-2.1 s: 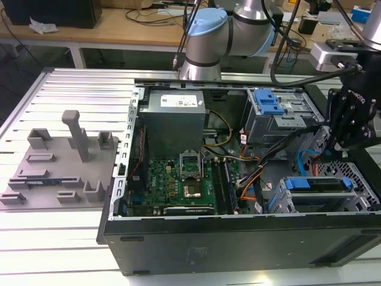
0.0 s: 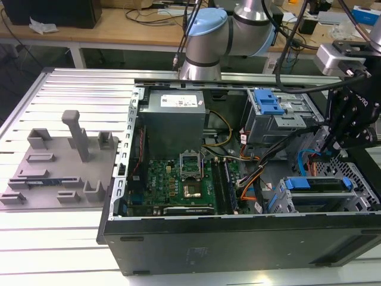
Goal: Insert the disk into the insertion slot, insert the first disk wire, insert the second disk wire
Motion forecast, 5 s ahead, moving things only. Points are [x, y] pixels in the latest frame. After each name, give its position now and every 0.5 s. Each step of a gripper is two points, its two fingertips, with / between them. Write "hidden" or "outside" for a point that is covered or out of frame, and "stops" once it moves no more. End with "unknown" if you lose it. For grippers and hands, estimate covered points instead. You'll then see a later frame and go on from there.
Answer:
gripper: [330, 151]/[332, 154] [329, 151]/[330, 154] [330, 151]/[331, 154] [331, 154]/[333, 157] [334, 158]/[336, 161] [336, 160]/[338, 163] [336, 161]/[338, 164] [334, 161]/[336, 165] [336, 162]/[338, 165] stops

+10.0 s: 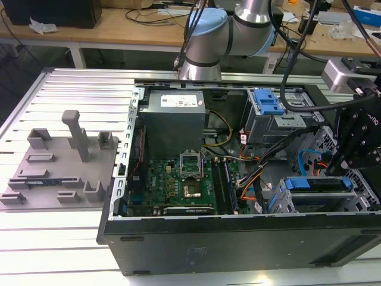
gripper: [337, 169]/[339, 172] [338, 170]/[339, 173] [338, 171]/[340, 174] [338, 172]/[340, 175] [338, 173]/[340, 176] [337, 173]/[339, 177] [337, 174]/[339, 177] [336, 175]/[338, 178] stops

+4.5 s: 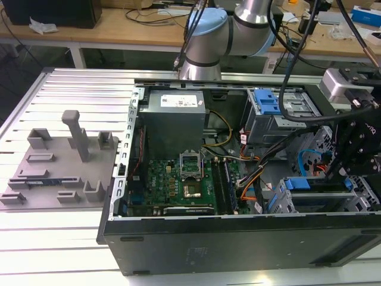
gripper: [335, 176]/[337, 179] [336, 177]/[337, 181] [336, 179]/[338, 183] [338, 173]/[341, 181] [343, 163]/[347, 171] [343, 161]/[347, 168] [343, 161]/[347, 168] [343, 161]/[347, 168] [341, 158]/[345, 165] [340, 155]/[345, 161] [343, 155]/[348, 160]

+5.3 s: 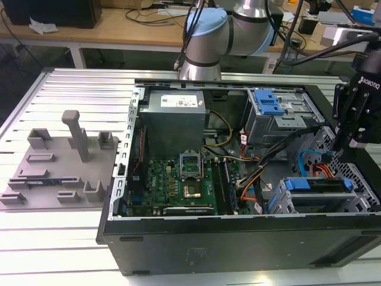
gripper: [341, 151]/[347, 157] [341, 151]/[349, 158] [338, 151]/[346, 159] [334, 151]/[342, 158] [330, 151]/[338, 159] [329, 151]/[336, 159] [327, 151]/[334, 159] [327, 152]/[334, 159] [328, 153]/[332, 157] stops

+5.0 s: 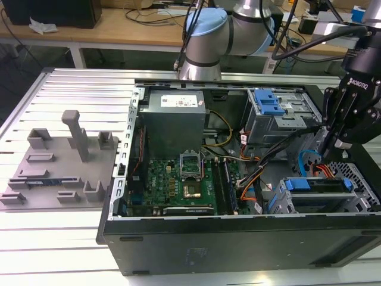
blue disk data cable: [307, 157] [308, 157] [309, 158] [309, 158] [310, 160] [311, 161] [313, 162] [313, 162] [311, 161] [309, 160] [308, 159]
gripper: [329, 155]/[333, 159] [327, 155]/[332, 159] [328, 157]/[330, 159] [328, 157]/[330, 159] [327, 158]/[329, 160] [331, 166]/[332, 168] [335, 170]/[336, 173] [334, 168]/[336, 171] [331, 167]/[333, 170] [328, 164]/[329, 167] [325, 159]/[327, 162]

